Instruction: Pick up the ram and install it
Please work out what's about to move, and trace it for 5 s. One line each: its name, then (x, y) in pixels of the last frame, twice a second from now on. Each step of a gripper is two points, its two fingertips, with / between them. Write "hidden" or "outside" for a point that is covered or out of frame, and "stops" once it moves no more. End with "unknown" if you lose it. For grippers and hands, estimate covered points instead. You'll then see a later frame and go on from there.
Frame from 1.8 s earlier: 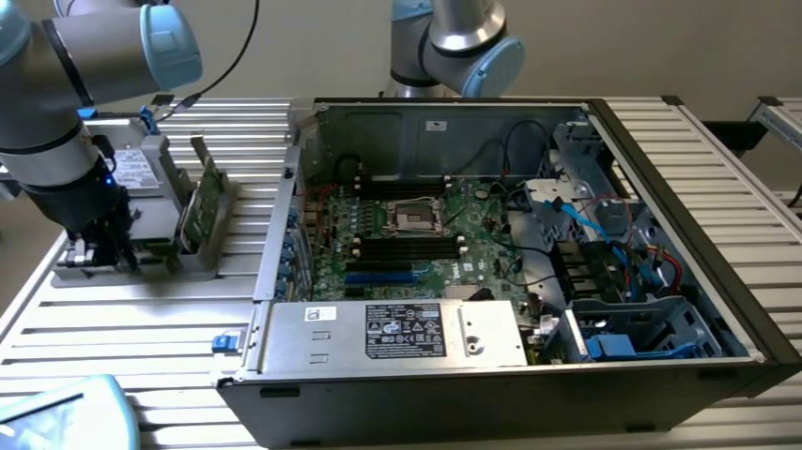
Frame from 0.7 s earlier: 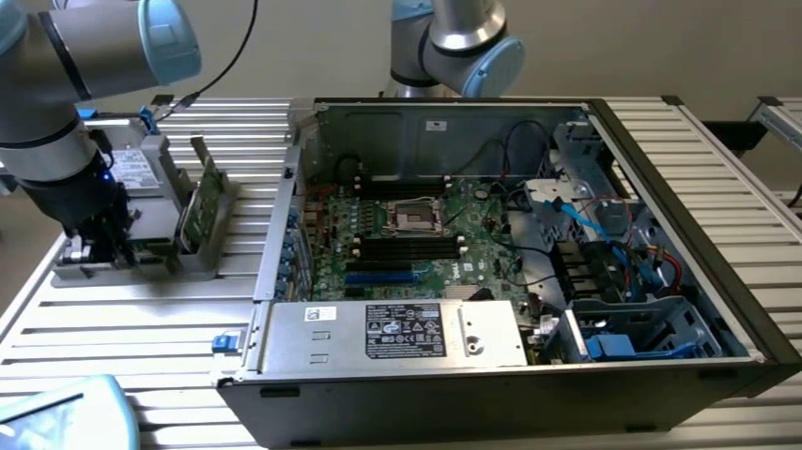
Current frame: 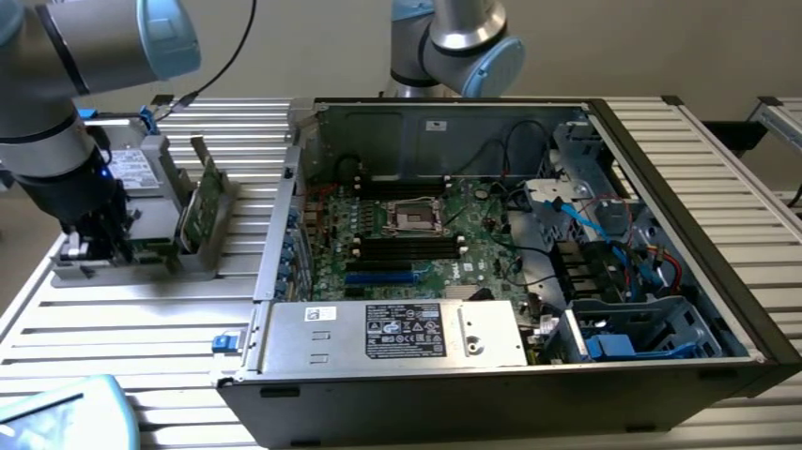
green RAM stick: (110, 261) (109, 260) (107, 258) (106, 257) (103, 255) (98, 250) (93, 243) (86, 234) (80, 222) (78, 211) (84, 203)
gripper: (122, 258)/(121, 260) (120, 256)/(120, 258) (120, 255)/(119, 257) (118, 253)/(117, 255) (115, 250)/(114, 252) (111, 245)/(110, 247) (109, 241)/(108, 243) (103, 232)/(102, 234) (97, 220)/(96, 222) (96, 210)/(96, 212) (101, 201)/(100, 203)

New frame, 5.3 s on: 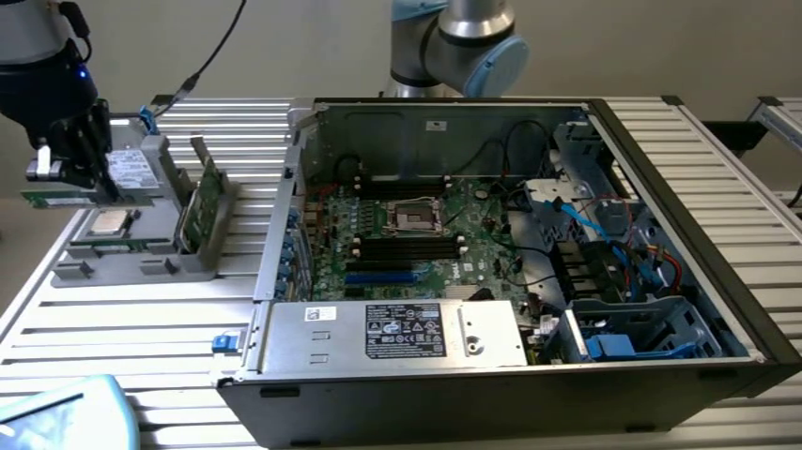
green RAM stick: (88, 199) (94, 189) (99, 179) (107, 168) (118, 154) (128, 141) (134, 132) (149, 126) (171, 122) (192, 117) (213, 113)
gripper: (106, 195)/(105, 198) (115, 188)/(114, 190) (124, 176)/(123, 179) (129, 166)/(128, 168) (139, 150)/(138, 153) (151, 138)/(150, 140) (159, 129)/(158, 131) (170, 122)/(170, 124) (191, 117)/(191, 119) (214, 114)/(213, 116) (236, 111)/(236, 113)

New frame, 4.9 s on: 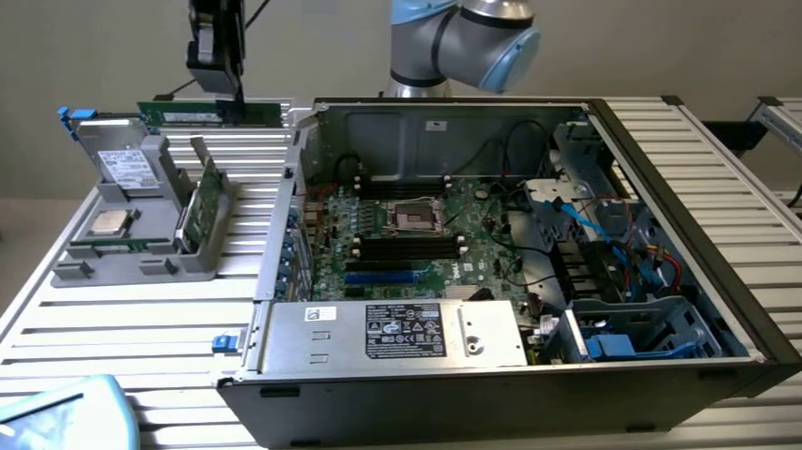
green RAM stick: (209, 114) (227, 111) (254, 104) (278, 98) (301, 93) (325, 95) (346, 100) (364, 105) (377, 110) (390, 114) (402, 119)
gripper: (232, 111)/(231, 113) (254, 107)/(254, 109) (276, 101)/(276, 103) (299, 93)/(298, 95) (322, 89)/(322, 91) (346, 90)/(346, 93) (370, 97)/(370, 99) (387, 102)/(388, 104) (396, 107)/(396, 109) (406, 112)/(406, 114) (423, 115)/(424, 117)

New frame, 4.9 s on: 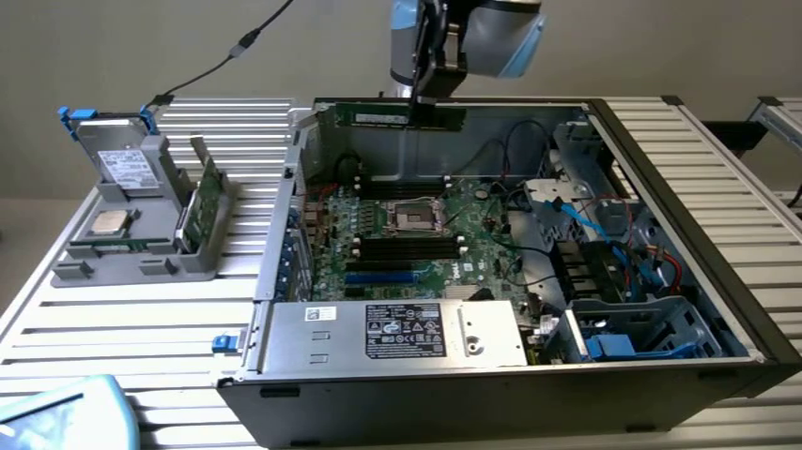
green RAM stick: (400, 117) (409, 124) (418, 131) (427, 137) (434, 144) (430, 149) (425, 154) (421, 160) (417, 165) (416, 171) (416, 176)
gripper: (419, 114)/(419, 116) (440, 118)/(441, 120) (455, 125)/(455, 127) (454, 133)/(454, 135) (452, 141)/(453, 143) (448, 148)/(448, 150) (441, 152)/(441, 154) (437, 156)/(438, 158) (434, 161)/(434, 163) (433, 168)/(433, 170) (432, 174)/(433, 176)

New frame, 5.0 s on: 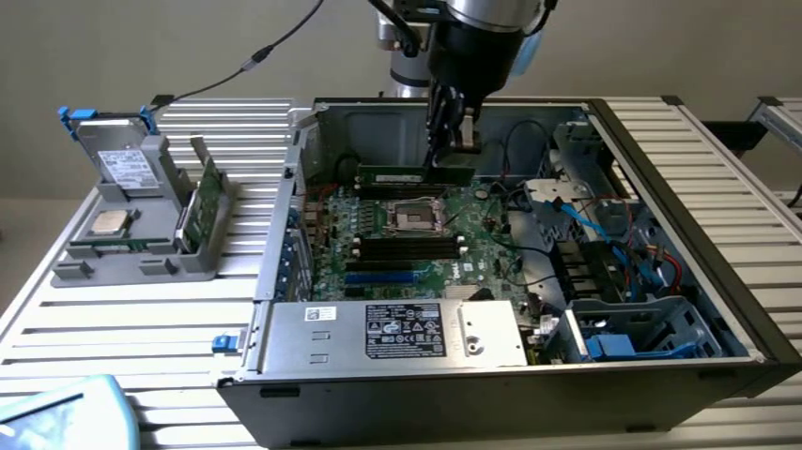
green RAM stick: (416, 176) (419, 183) (419, 188) (417, 194) (415, 199) (414, 205) (413, 209) (412, 213) (411, 216) (411, 219) (410, 224)
gripper: (432, 174)/(433, 176) (437, 180)/(437, 182) (436, 185)/(436, 187) (434, 191)/(435, 193) (433, 197)/(433, 199) (431, 202)/(432, 204) (428, 207)/(428, 209) (426, 211)/(427, 213) (427, 214)/(427, 216) (426, 217)/(426, 219) (425, 220)/(425, 222)

